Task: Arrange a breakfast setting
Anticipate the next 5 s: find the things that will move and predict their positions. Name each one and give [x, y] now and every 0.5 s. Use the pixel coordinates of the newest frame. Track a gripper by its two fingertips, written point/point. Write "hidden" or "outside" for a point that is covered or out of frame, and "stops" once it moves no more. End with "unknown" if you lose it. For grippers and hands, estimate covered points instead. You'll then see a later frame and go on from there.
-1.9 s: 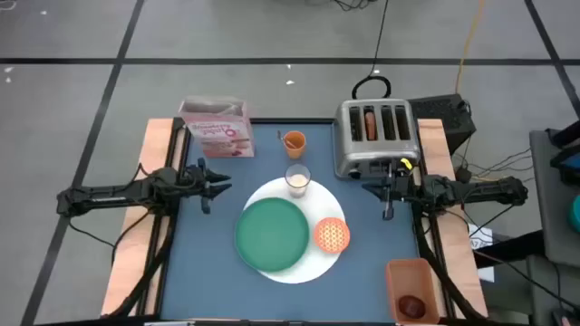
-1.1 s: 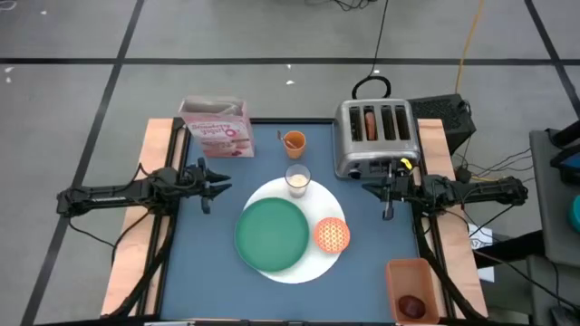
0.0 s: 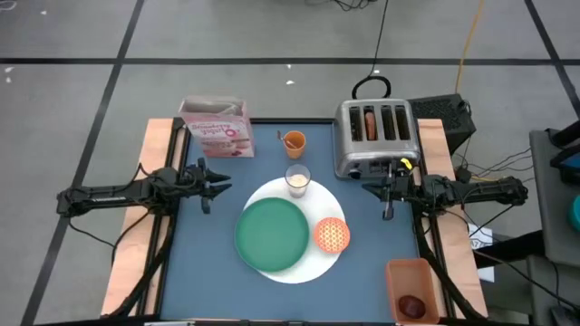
robot's left gripper: [231, 179]/[232, 185] [231, 179]/[232, 185] [231, 178]/[232, 186] [230, 173]/[233, 191] [230, 171]/[233, 191] [215, 160]/[217, 181] [191, 125]/[201, 148] [190, 101]/[206, 126] [203, 99]/[213, 122] [208, 109]/[217, 130] [204, 112]/[214, 132]

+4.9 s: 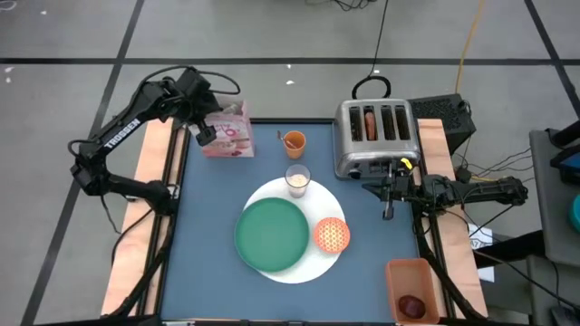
pink cereal box: [218, 127] [218, 127] [217, 125] [217, 124] [224, 106] [241, 107] [253, 122] [258, 129] [263, 144] [266, 148] [267, 148]
robot's left gripper: [204, 112]/[214, 132] [206, 117]/[211, 127] [208, 121]/[209, 123] [209, 121]/[209, 121] [207, 104]/[208, 104] [213, 104]/[213, 104] [225, 121]/[225, 121] [234, 129]/[234, 129] [237, 137]/[237, 137] [239, 142]/[239, 142] [239, 142]/[239, 142]
robot's right gripper: [361, 188]/[361, 188] [361, 188]/[361, 188] [361, 187]/[361, 187] [363, 187]/[363, 182] [364, 189]/[365, 175] [370, 178]/[373, 163] [370, 172]/[373, 157] [346, 167]/[351, 150] [323, 167]/[326, 149] [310, 168]/[312, 151] [309, 170]/[310, 152]

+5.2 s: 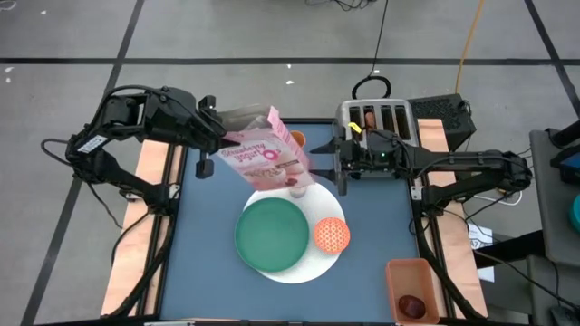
robot's left gripper: [239, 142]/[239, 142] [239, 142]/[239, 142] [239, 142]/[239, 142] [243, 144]/[243, 144] [248, 142]/[248, 142] [248, 142]/[248, 142] [248, 142]/[248, 142] [247, 142]/[247, 142] [247, 142]/[247, 142] [246, 134]/[247, 144] [214, 113]/[215, 124]
robot's right gripper: [309, 170]/[310, 152] [310, 175]/[309, 154] [310, 177]/[309, 152] [304, 179]/[304, 152] [296, 184]/[295, 156] [295, 185]/[294, 158] [293, 181]/[294, 157] [293, 176]/[293, 160] stops

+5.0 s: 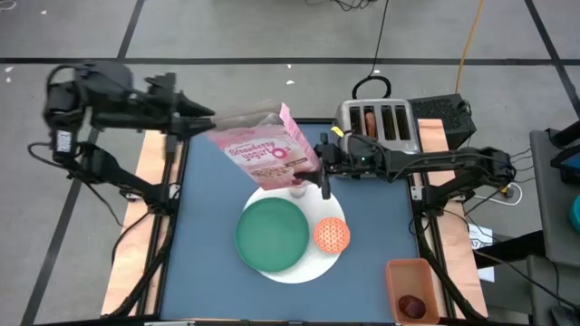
pink cereal box: [266, 145] [281, 124] [303, 101] [308, 97] [295, 105] [295, 107] [296, 105] [304, 103] [306, 109] [306, 111] [302, 117]
robot's left gripper: [214, 113]/[215, 124] [209, 143]/[209, 155] [228, 167]/[228, 177] [243, 169]/[243, 180] [258, 167]/[258, 176] [271, 163]/[273, 177] [270, 157]/[274, 175] [257, 160]/[259, 179] [249, 153]/[252, 173] [266, 151]/[269, 172] [268, 151]/[269, 174]
robot's right gripper: [294, 172]/[295, 159] [309, 161]/[309, 147] [315, 143]/[317, 128] [306, 143]/[307, 128] [297, 150]/[297, 135] [297, 150]/[297, 135] [298, 150]/[298, 135] [303, 149]/[302, 133] [302, 157]/[301, 140] [300, 159]/[299, 142] [297, 161]/[296, 144]

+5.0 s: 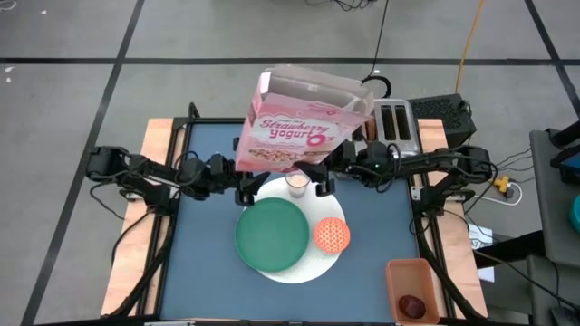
pink cereal box: [302, 117] [297, 119] [296, 121] [295, 123] [294, 125] [293, 124] [295, 125] [300, 136] [291, 156] [281, 181] [278, 198]
robot's left gripper: [268, 151]/[269, 174] [269, 152]/[270, 174] [268, 151]/[269, 173] [268, 154]/[269, 170] [268, 152]/[269, 169] [267, 152]/[269, 168] [266, 150]/[268, 166] [263, 157]/[263, 174] [252, 168]/[252, 185] [240, 185]/[237, 202] [240, 194]/[237, 210]
robot's right gripper: [297, 161]/[296, 144] [294, 162]/[293, 146] [290, 164]/[290, 148] [289, 164]/[289, 148] [289, 165]/[289, 148] [288, 173]/[287, 145] [306, 179]/[304, 151] [334, 175]/[335, 147] stops

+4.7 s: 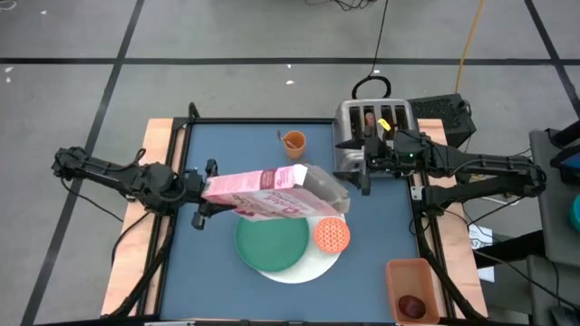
pink cereal box: [277, 192] [278, 202] [279, 213] [278, 216] [278, 216] [281, 218] stops
robot's left gripper: [240, 190]/[237, 206] [240, 198]/[237, 213] [245, 209]/[244, 223] [242, 213]/[241, 226] [242, 214]/[241, 227] [240, 216]/[239, 228] [247, 216]/[247, 231] [246, 211]/[247, 226] stops

